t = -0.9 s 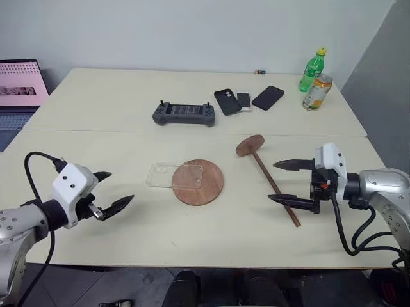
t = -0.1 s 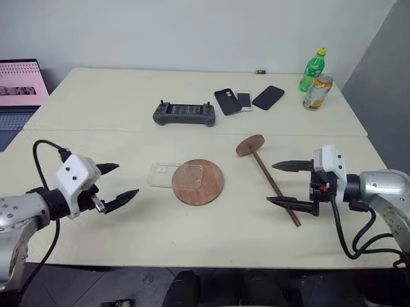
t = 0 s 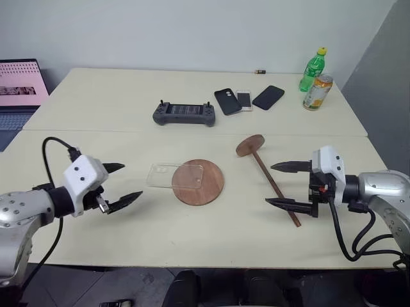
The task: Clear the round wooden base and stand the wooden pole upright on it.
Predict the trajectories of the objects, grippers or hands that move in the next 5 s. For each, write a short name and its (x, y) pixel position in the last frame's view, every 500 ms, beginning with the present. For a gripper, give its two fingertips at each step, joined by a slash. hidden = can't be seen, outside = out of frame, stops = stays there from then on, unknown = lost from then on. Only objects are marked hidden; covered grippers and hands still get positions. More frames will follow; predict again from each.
clear phone case: (174, 176) (174, 176) (174, 176) (173, 175) (141, 175) (92, 174) (84, 174) (81, 174) stops
left gripper: (126, 166)/(143, 191) (152, 169)/(160, 197) (162, 178)/(164, 194) (162, 183)/(163, 188) (132, 184)/(135, 187) (87, 184)/(92, 187) (85, 167)/(101, 178) (139, 165)/(154, 186) (182, 174)/(191, 200) (189, 175)/(198, 202) (196, 176)/(205, 203)
right gripper: (270, 167)/(265, 200) (263, 181)/(257, 214) (251, 179)/(247, 217) (252, 179)/(248, 218) (244, 176)/(241, 215) (232, 171)/(231, 211) (236, 165)/(234, 203) (252, 157)/(242, 182) (261, 155)/(246, 170) (260, 156)/(250, 168) (260, 157)/(254, 165)

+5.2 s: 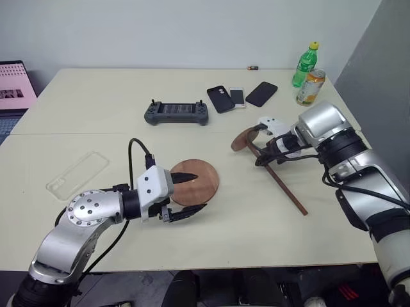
wooden pole with disc top: (260, 159) (208, 95) (180, 99) (177, 117) (177, 122) (176, 124) (168, 125) (175, 123) (179, 124) (181, 124) (177, 123)
left gripper: (199, 177)/(208, 204) (153, 177)/(165, 201) (139, 182)/(152, 206) (141, 180)/(154, 203) (143, 179)/(155, 203) (144, 179)/(156, 202) (146, 180)/(158, 203) (146, 179)/(158, 202) (146, 178)/(158, 201) (144, 176)/(157, 198) (140, 171)/(155, 193)
right gripper: (259, 158)/(256, 164) (206, 116)/(201, 123) (174, 124)/(169, 128) (176, 135)/(170, 140) (176, 138)/(169, 144) (176, 141)/(169, 147) (172, 141)/(165, 147) (174, 138)/(170, 144) (177, 140)/(174, 145) (185, 143)/(181, 153) (200, 149)/(193, 172)

